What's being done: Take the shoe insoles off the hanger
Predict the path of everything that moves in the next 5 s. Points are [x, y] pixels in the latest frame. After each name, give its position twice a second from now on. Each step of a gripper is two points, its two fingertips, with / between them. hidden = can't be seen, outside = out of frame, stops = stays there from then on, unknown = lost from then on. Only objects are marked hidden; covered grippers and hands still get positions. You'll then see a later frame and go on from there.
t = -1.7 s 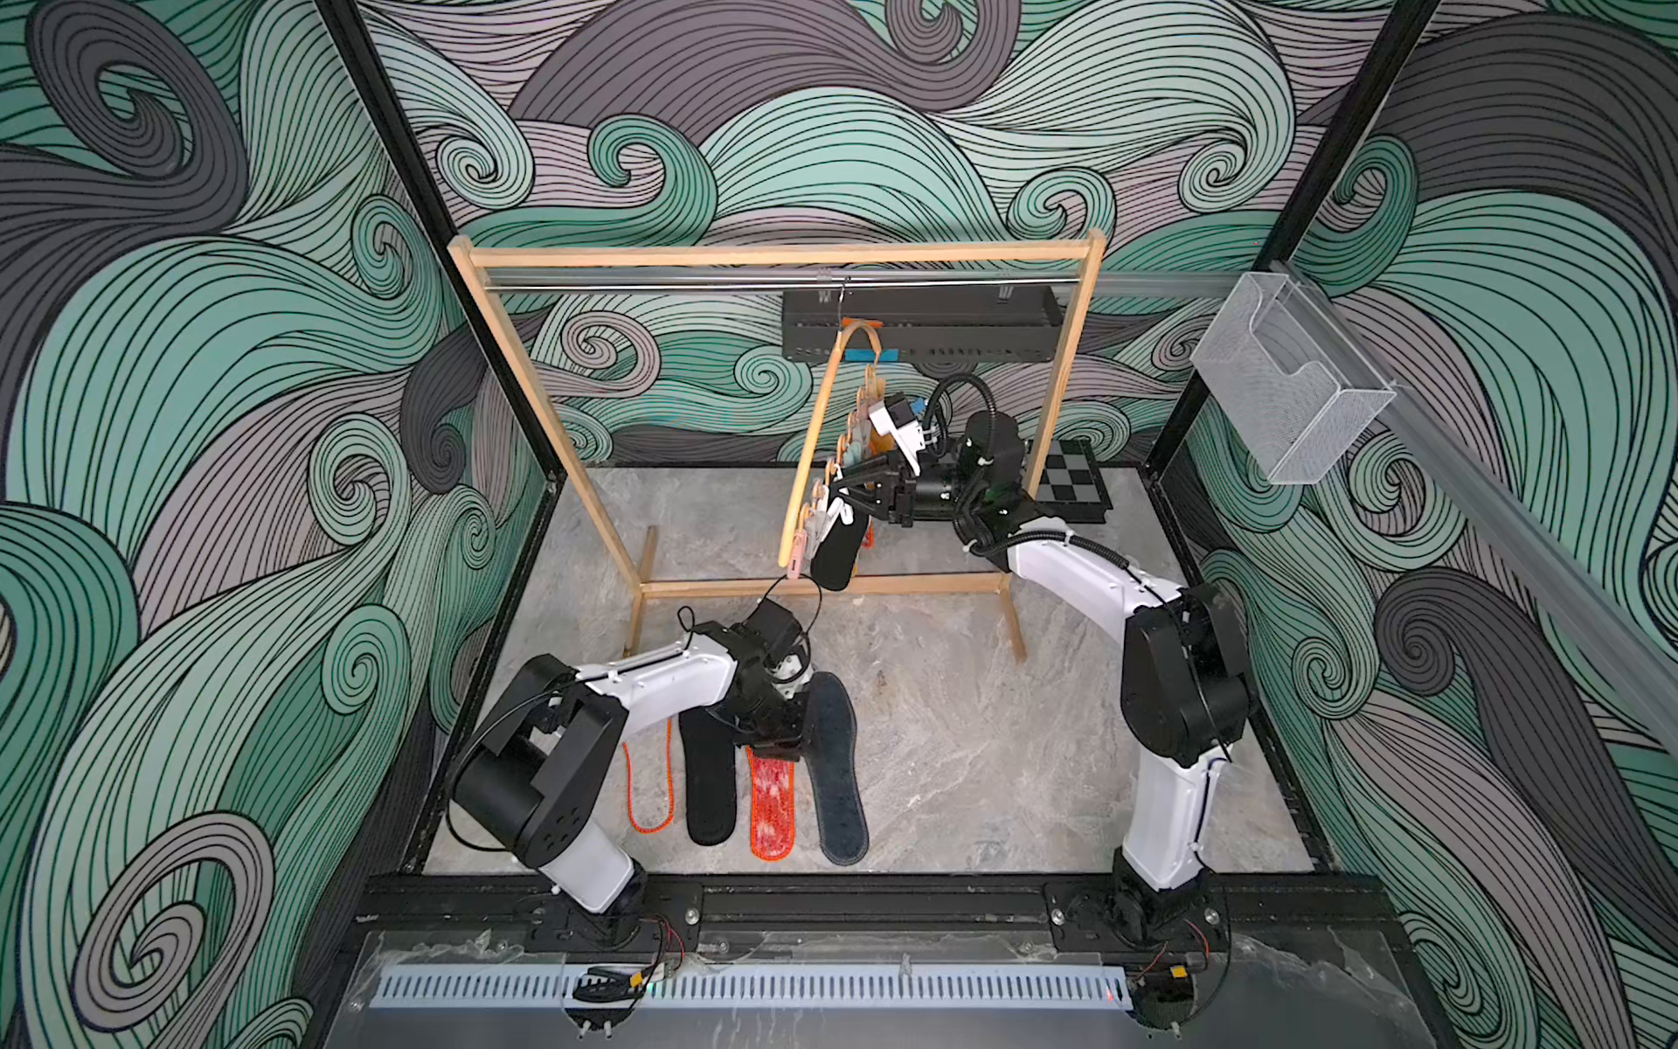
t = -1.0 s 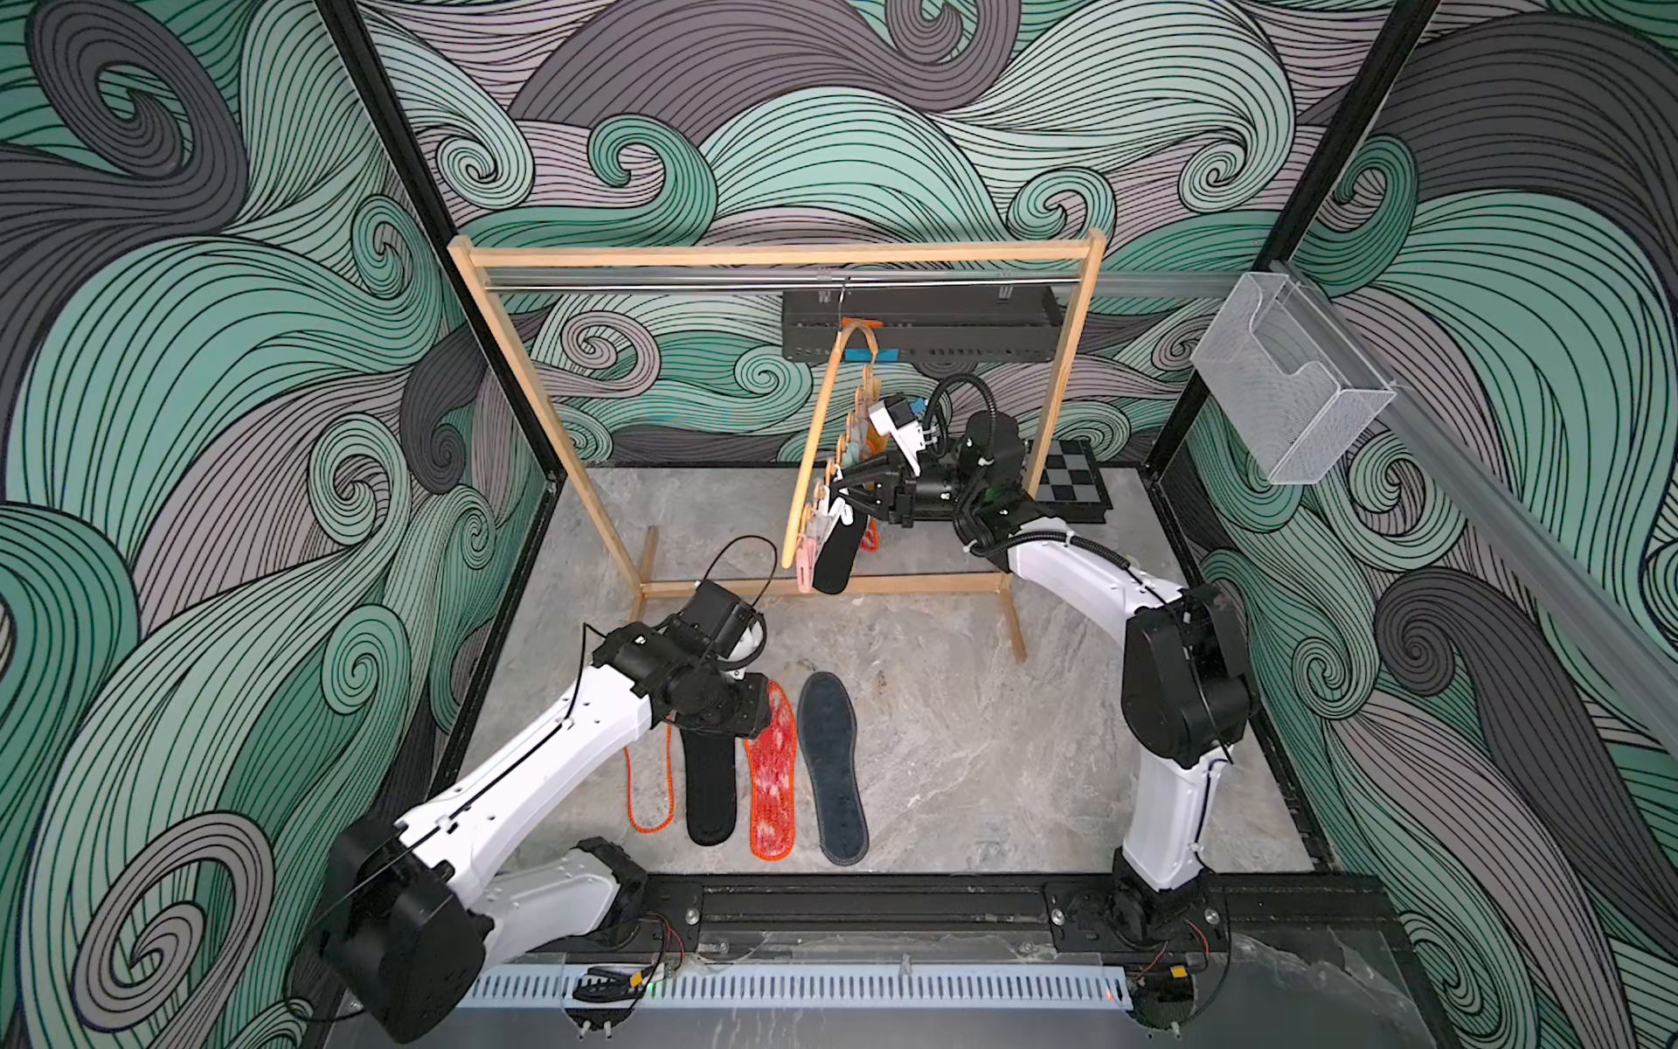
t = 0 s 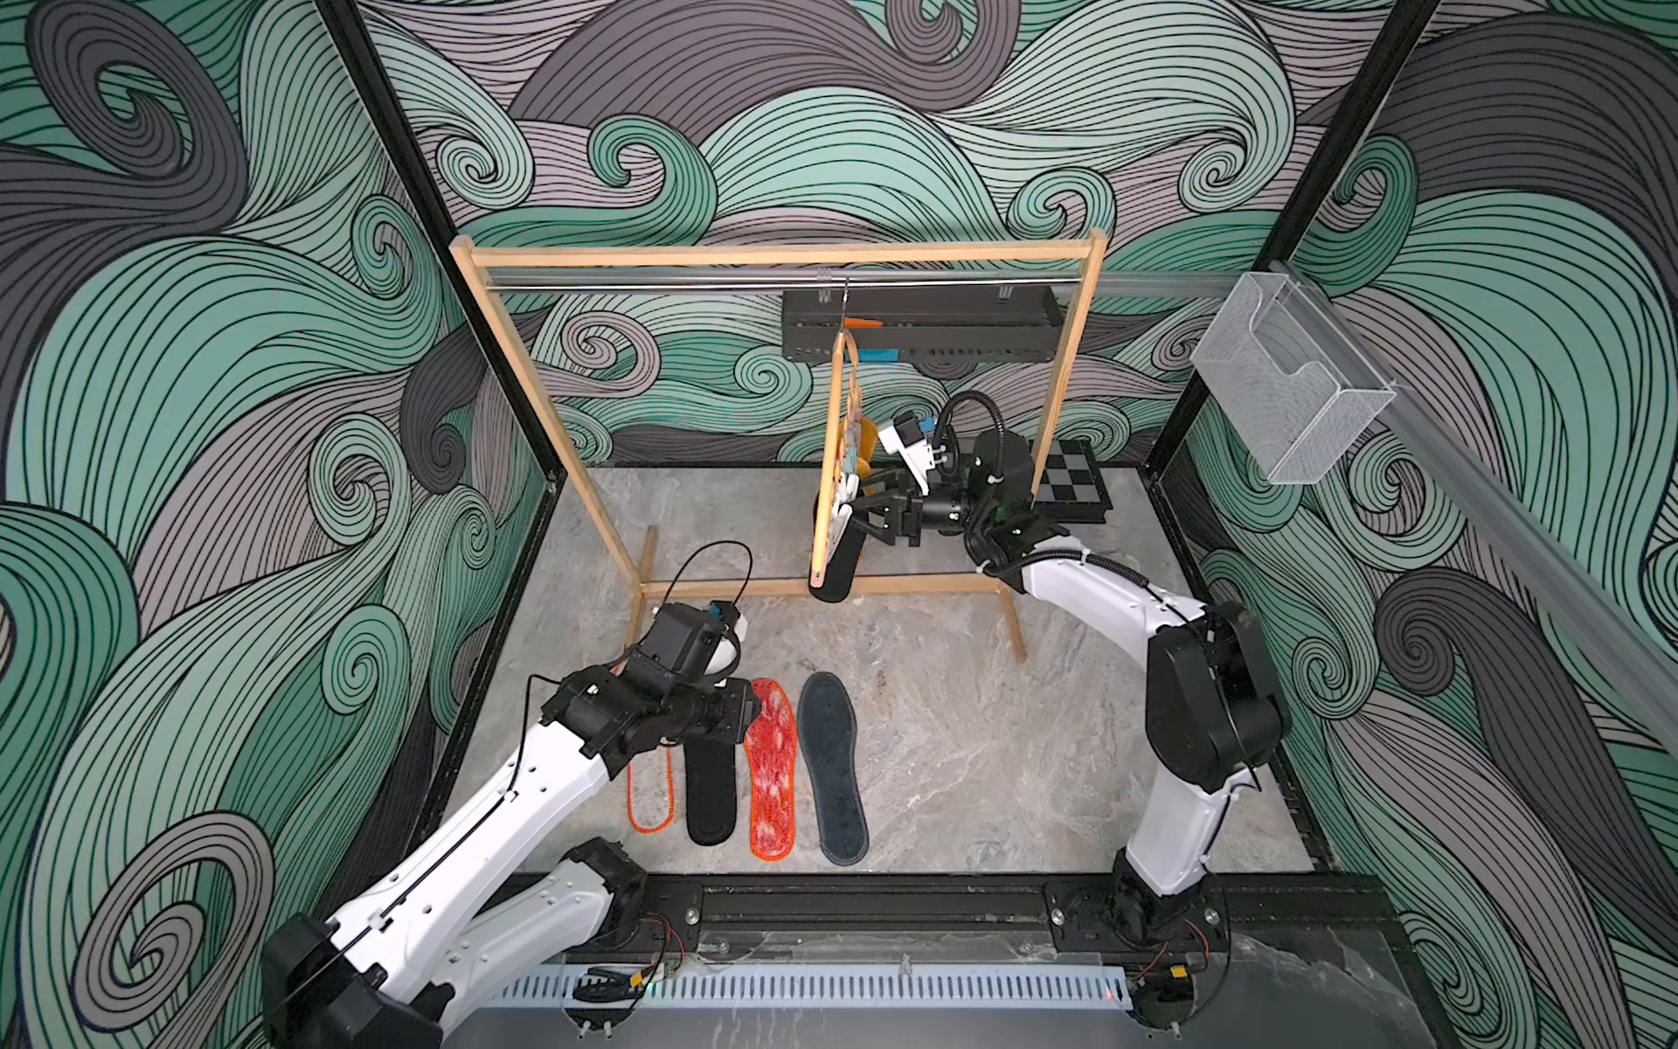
yellow insole: [863, 464] [849, 464] [835, 464] [821, 464] [815, 465] [810, 467] [813, 467] [808, 467] [805, 467] stops
robot's left gripper: [741, 706]/[759, 709] [742, 707]/[761, 710] [746, 710]/[765, 713] [748, 708]/[767, 711] [747, 706]/[767, 709] [785, 623]/[822, 632] [780, 542]/[814, 557] [819, 522]/[842, 544] [845, 526]/[853, 539] [851, 538]/[852, 539] [846, 558]/[847, 559]
robot's right gripper: [836, 511]/[839, 494] [872, 564]/[881, 550] [916, 673]/[927, 652] [947, 739]/[959, 713] [956, 761]/[967, 732] [955, 760]/[967, 733] [955, 760]/[966, 734] [954, 758]/[965, 734] [954, 756]/[966, 731] [953, 753]/[966, 728] [925, 680]/[942, 658]

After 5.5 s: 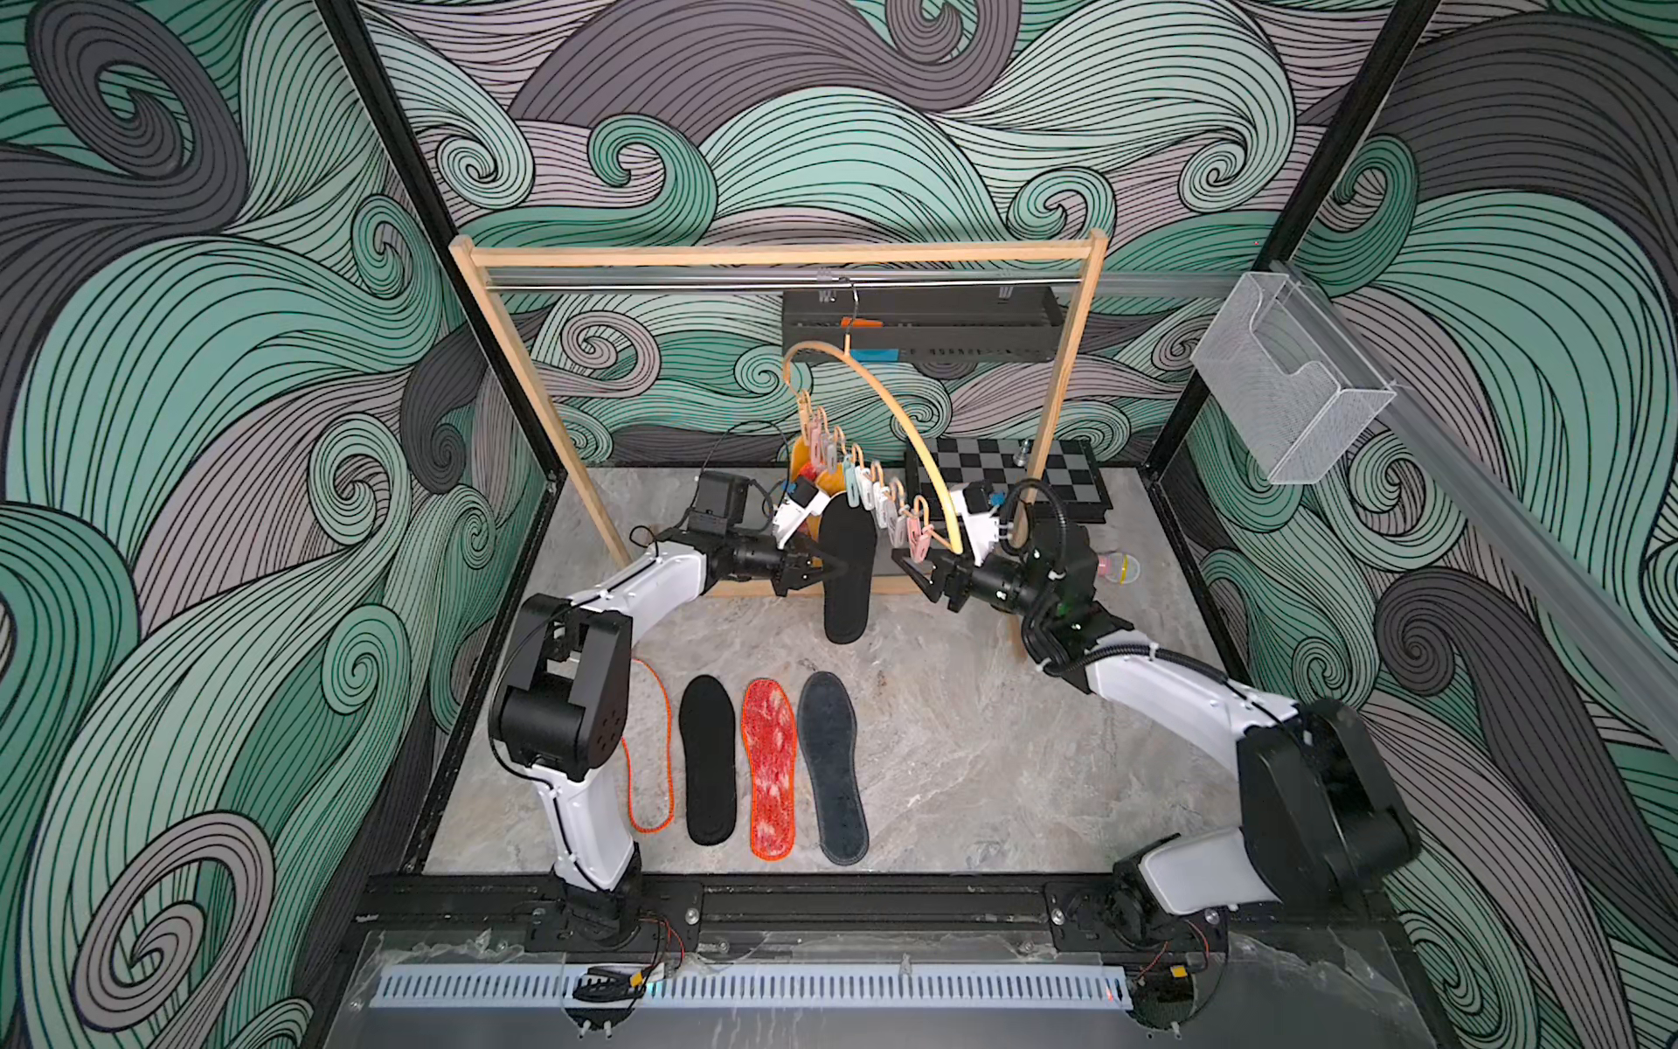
black insole: [847, 566] [844, 569] [844, 569] [847, 569] [847, 571] [841, 596] [844, 662] [880, 723] [892, 744] [894, 758] [889, 761]
curved clip hanger: [871, 448] [865, 451] [855, 456] [840, 456] [829, 453] [822, 451] [822, 451] [830, 452] [842, 453] [852, 454] [860, 454]
red patterned insole: [815, 490] [815, 490] [829, 490] [849, 494] [869, 496] [875, 504] [880, 508] [879, 495] [865, 494] [831, 488] [823, 485]
yellow insole: [802, 477] [810, 475] [826, 475] [852, 472] [872, 472] [881, 474] [887, 475] [885, 469] [873, 469] [836, 469] [823, 475]
robot's left gripper: [844, 567]/[844, 568] [842, 568]/[843, 569] [843, 568]/[844, 569] [844, 568]/[844, 569] [843, 569]/[844, 570] [839, 585]/[839, 586] [850, 643]/[851, 643] [886, 729]/[887, 729] [892, 750]/[894, 750] [876, 749]/[891, 749] [859, 753]/[880, 755]
robot's right gripper: [892, 552]/[908, 537] [873, 516]/[879, 499] [857, 504]/[858, 489] [835, 498]/[835, 483] [831, 486]/[831, 476] stops

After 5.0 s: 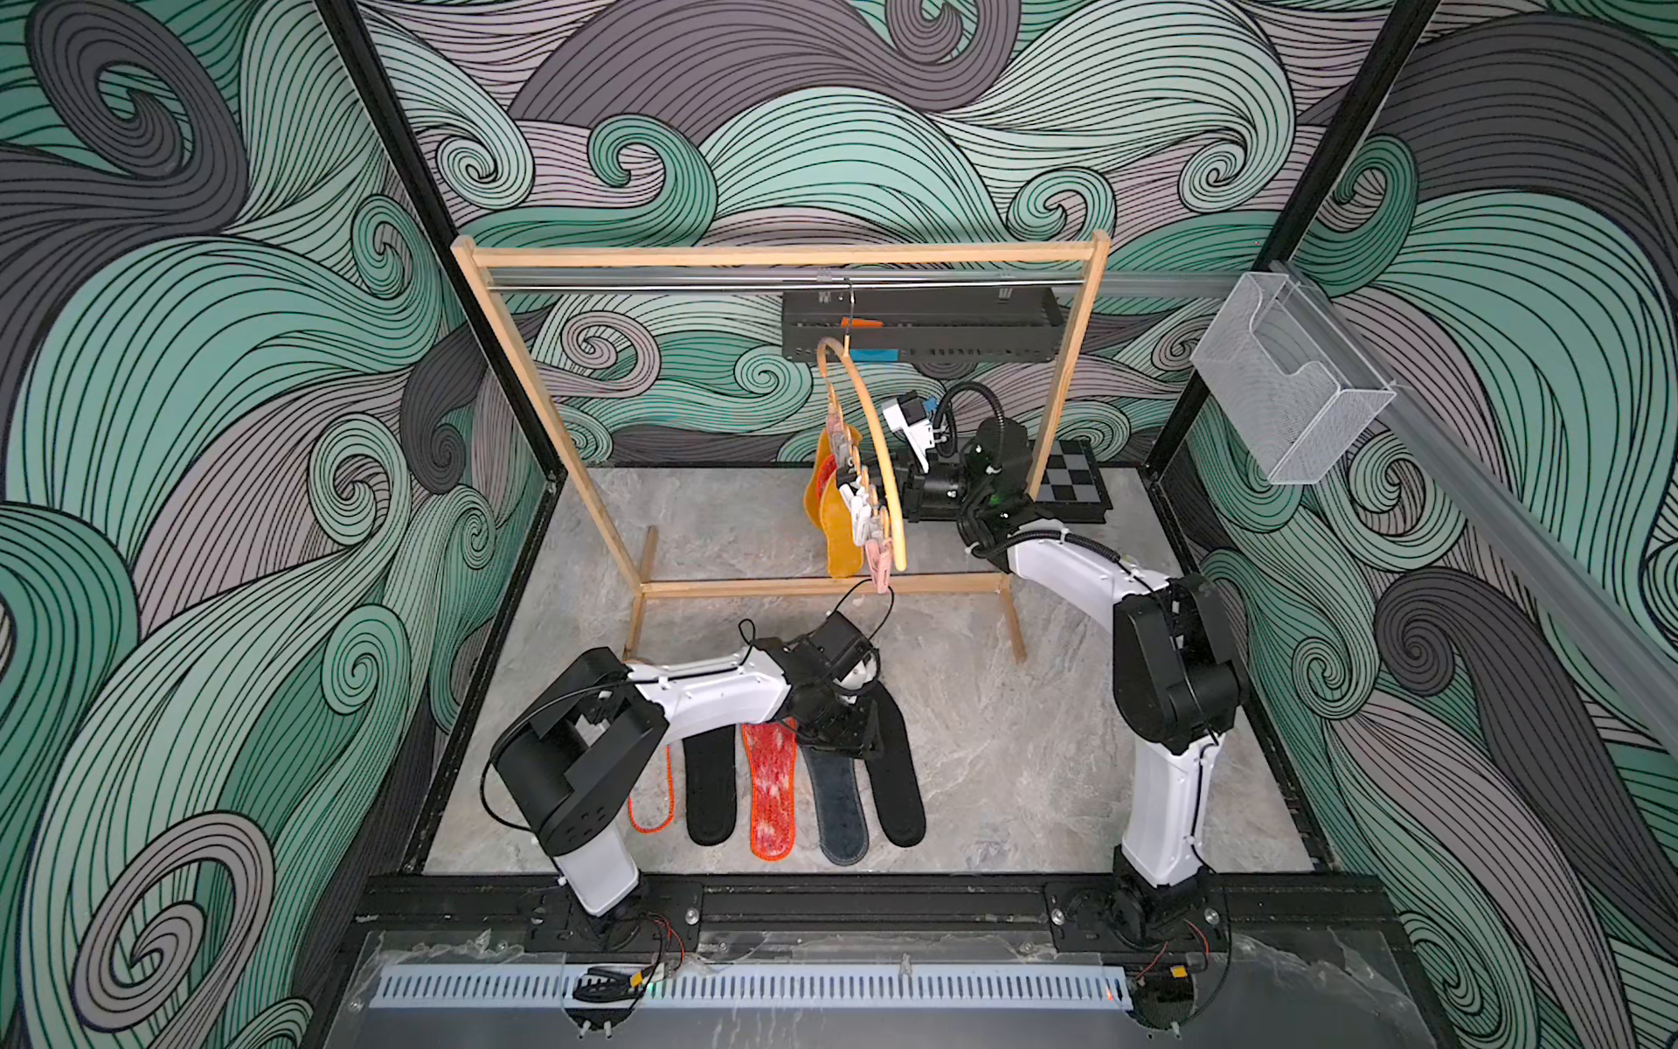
red patterned insole: [823, 485] [821, 485] [829, 485] [829, 485] [829, 485] [826, 483] [859, 497] stops
yellow insole: [823, 475] [813, 477] [820, 474] [831, 472] [823, 475] [839, 462] [857, 466] stops
robot's left gripper: [859, 753]/[880, 755] [866, 746]/[886, 748] [815, 727]/[837, 731] [714, 705]/[744, 712] [709, 705]/[740, 713] [709, 705]/[740, 713] [711, 706]/[742, 714] [714, 707]/[744, 716] [720, 708]/[751, 717] [780, 666]/[813, 670] [792, 566]/[820, 570]
robot's right gripper: [838, 482]/[838, 476] [838, 482]/[838, 476] [838, 482]/[838, 476] [839, 482]/[839, 476] [842, 507]/[844, 494] [863, 543]/[867, 531] [920, 667]/[926, 649] [948, 768]/[956, 740] stops

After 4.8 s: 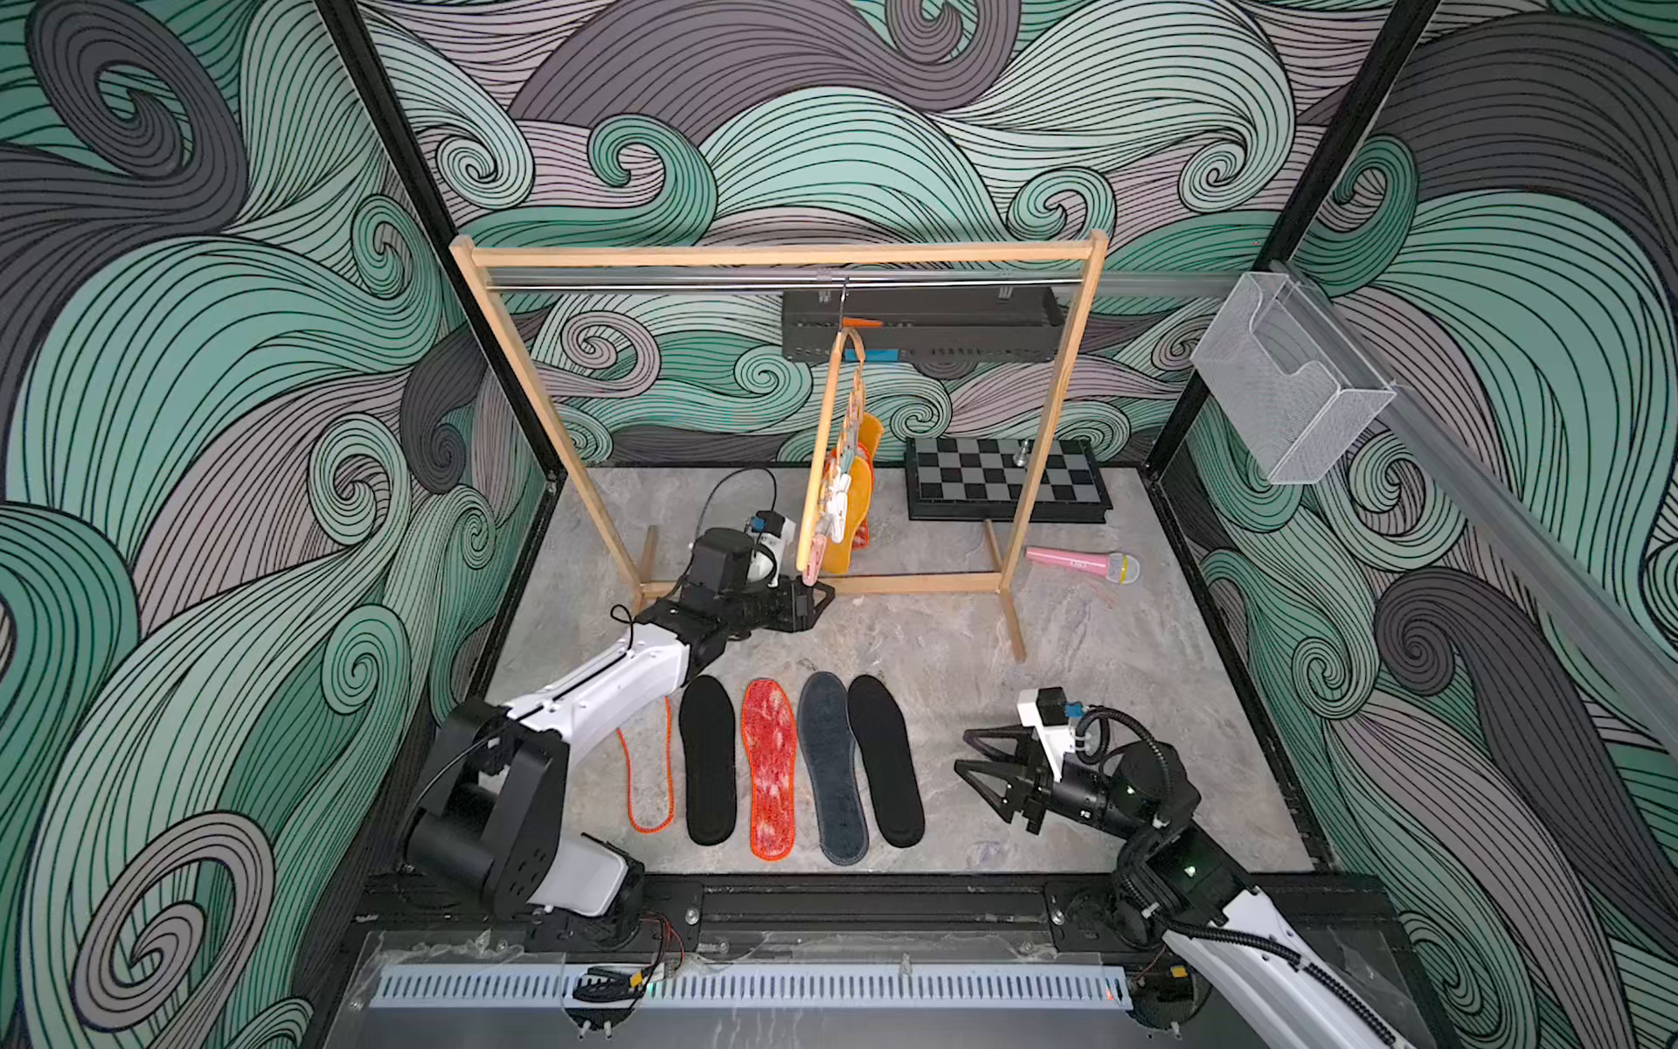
yellow insole: [849, 517] [849, 517] [851, 518] [854, 520] [859, 523] [860, 528] [854, 539] [851, 551] stops
robot's left gripper: [801, 590]/[830, 593] [795, 526]/[821, 535] [808, 502]/[825, 517] [825, 515]/[837, 530] [857, 519]/[863, 532] [862, 533]/[862, 534] [857, 549]/[858, 549] [856, 562]/[856, 562] stops
robot's right gripper: [954, 766]/[963, 738] [954, 767]/[963, 740] [950, 769]/[960, 742] [949, 767]/[960, 740] [949, 767]/[960, 741] [949, 763]/[961, 737] [931, 703]/[952, 680] [888, 530]/[909, 511] [857, 475]/[870, 458] [842, 463]/[850, 452] [839, 458]/[841, 453]

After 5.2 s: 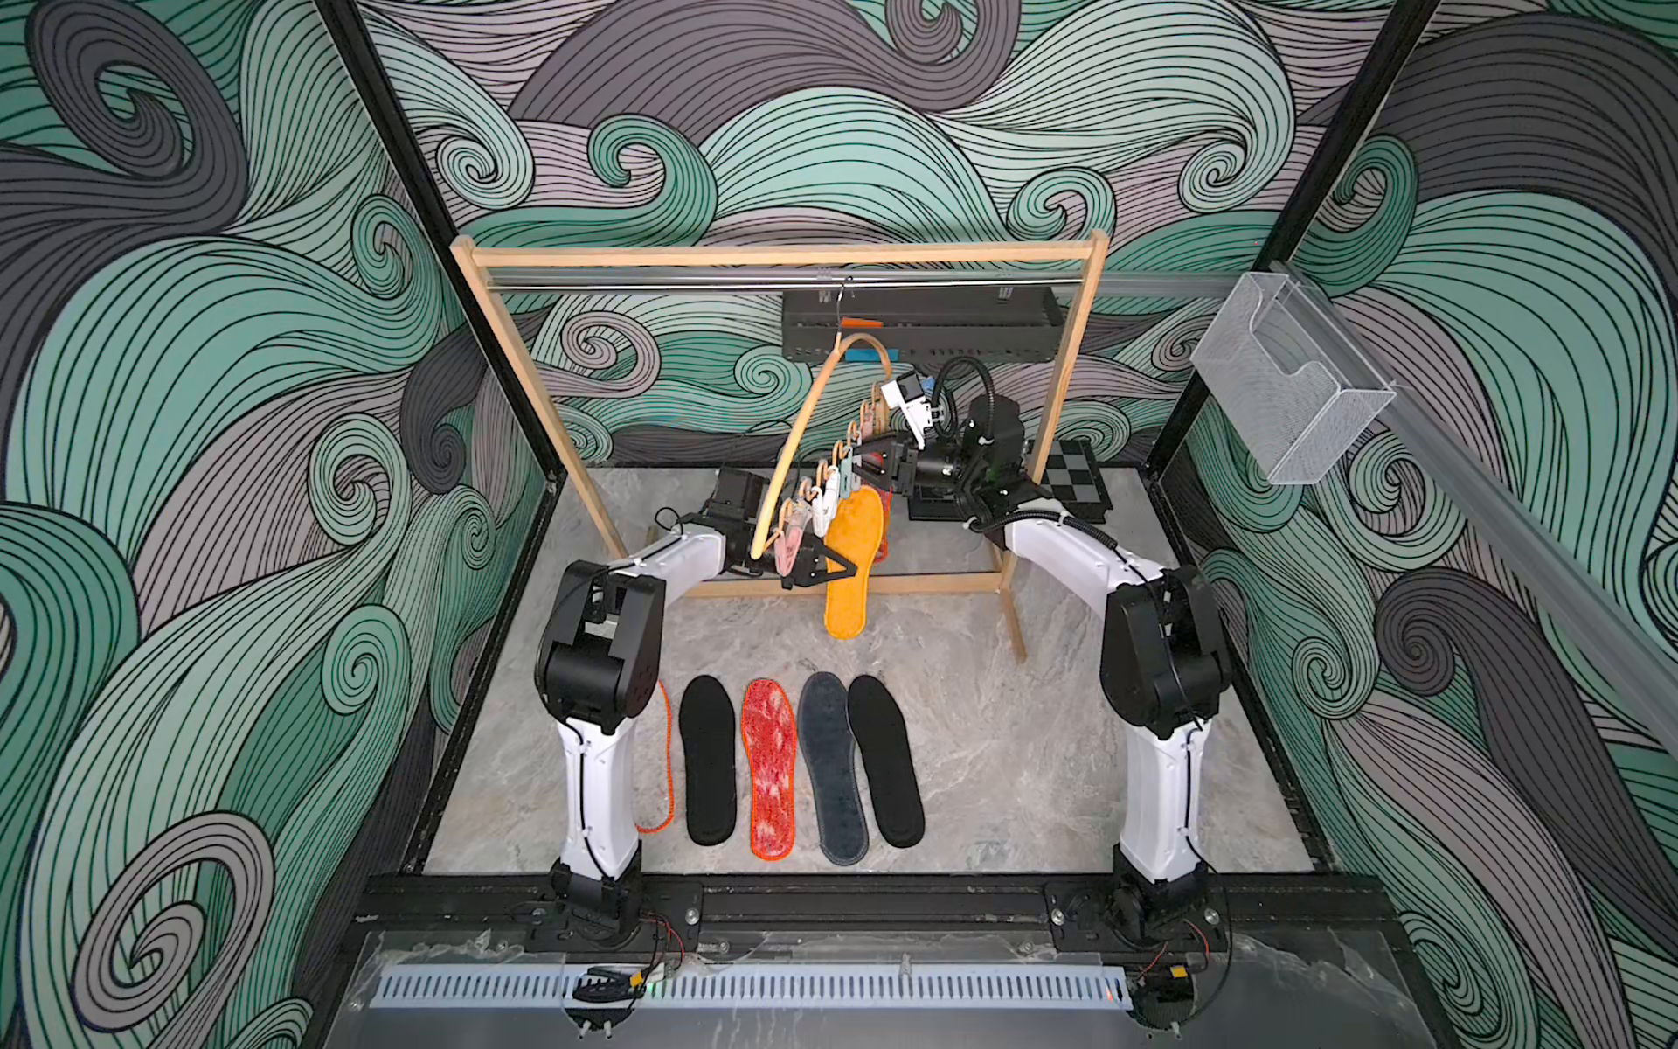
yellow insole: [852, 561] [846, 574] [836, 607] [861, 679] [905, 742] [941, 743] [950, 751] stops
curved clip hanger: [823, 446] [822, 445] [828, 440] [838, 438] [857, 441] [889, 446] [904, 446] stops
wooden clothes rack: [794, 433] [795, 433] [799, 432] [809, 430] [820, 430] [836, 430] stops
yellow insole: [881, 467] [885, 468] [893, 474] [897, 479] [881, 470] [861, 476] [851, 474] stops
robot's left gripper: [855, 570]/[855, 571] [849, 589]/[849, 589] [833, 602]/[834, 602] [862, 692]/[863, 692] [908, 752]/[910, 752] [944, 747]/[946, 747] [948, 752]/[960, 750] [918, 759]/[941, 757] [897, 747]/[921, 750] [766, 689]/[793, 698] [710, 689]/[741, 701]

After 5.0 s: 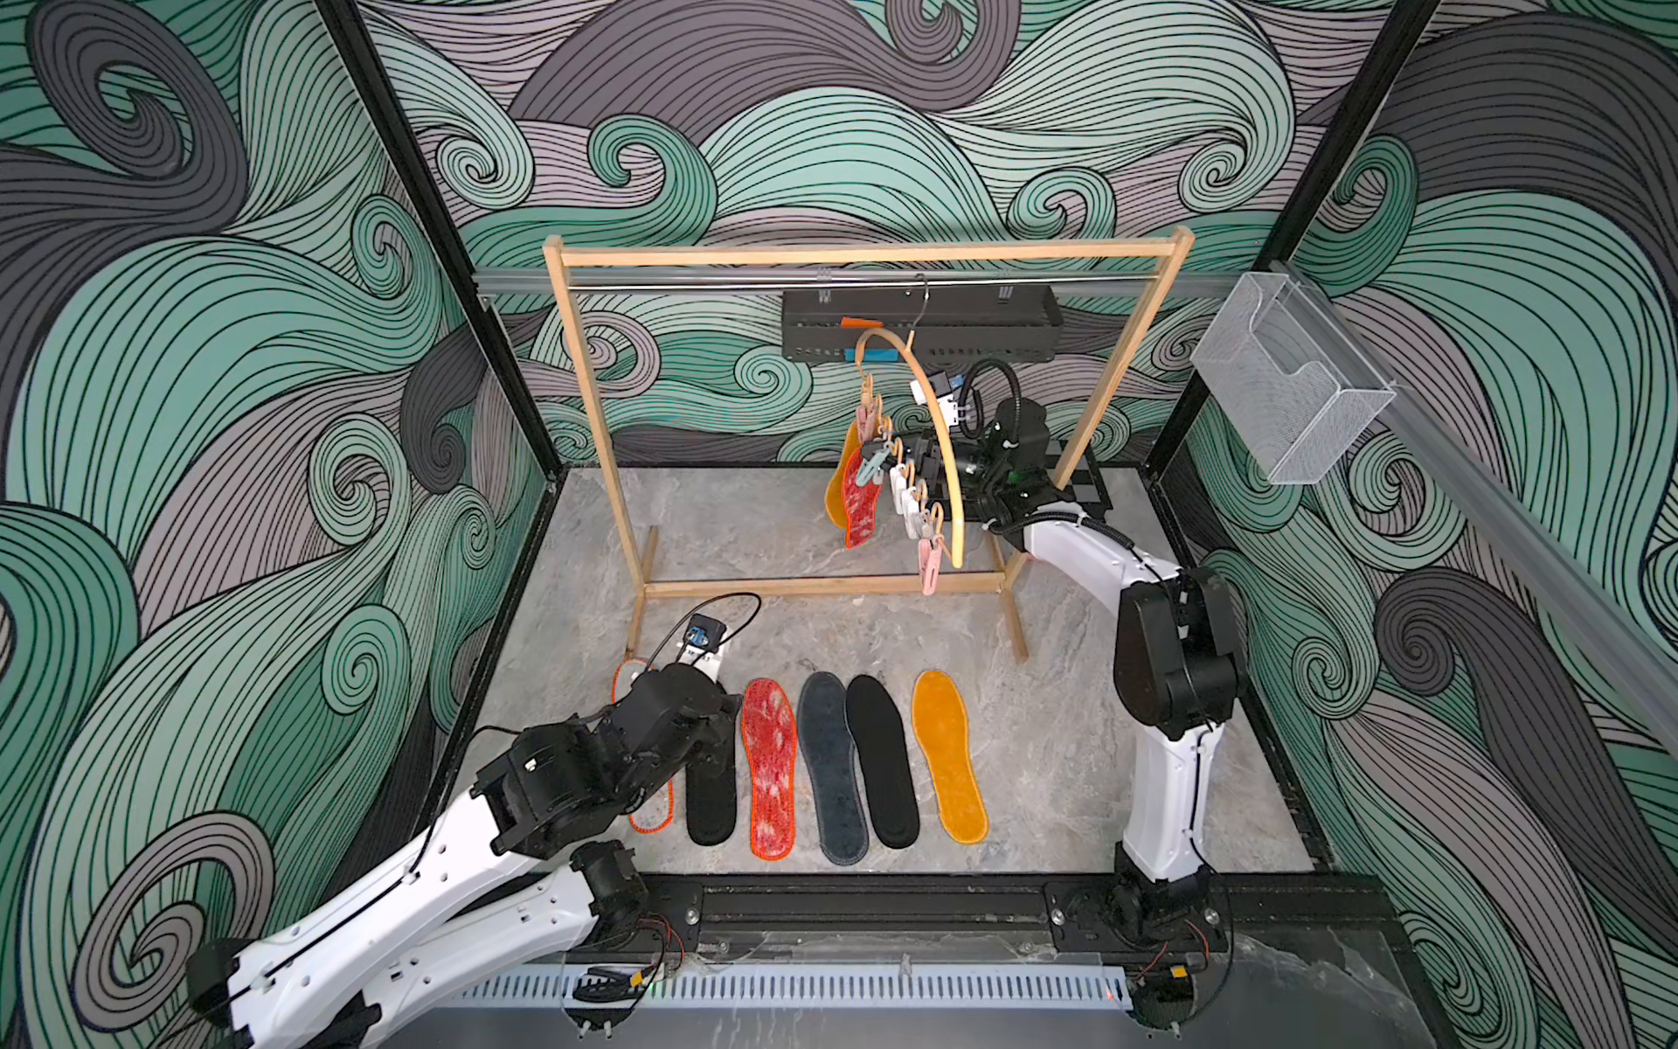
yellow insole: [844, 475] [844, 485] [855, 483] [873, 469] [866, 469] [877, 465] [820, 464] [819, 476] [822, 477] [837, 475] [844, 473]
robot's left gripper: [711, 689]/[741, 701] [708, 690]/[738, 702] [708, 690]/[738, 702] [710, 691]/[740, 703] [710, 692]/[741, 703] [710, 692]/[741, 703] [710, 692]/[741, 703] [711, 692]/[741, 703] [711, 692]/[741, 703] [711, 692]/[741, 703] [754, 658]/[790, 665]
robot's right gripper: [863, 450]/[865, 446] [875, 480]/[881, 472] [881, 487]/[886, 479] [880, 453]/[887, 447] [883, 457]/[890, 453] [905, 471]/[913, 468] [915, 487]/[925, 486] [932, 566]/[943, 564] [932, 693]/[943, 682] [960, 744]/[969, 727] [962, 746]/[972, 729]

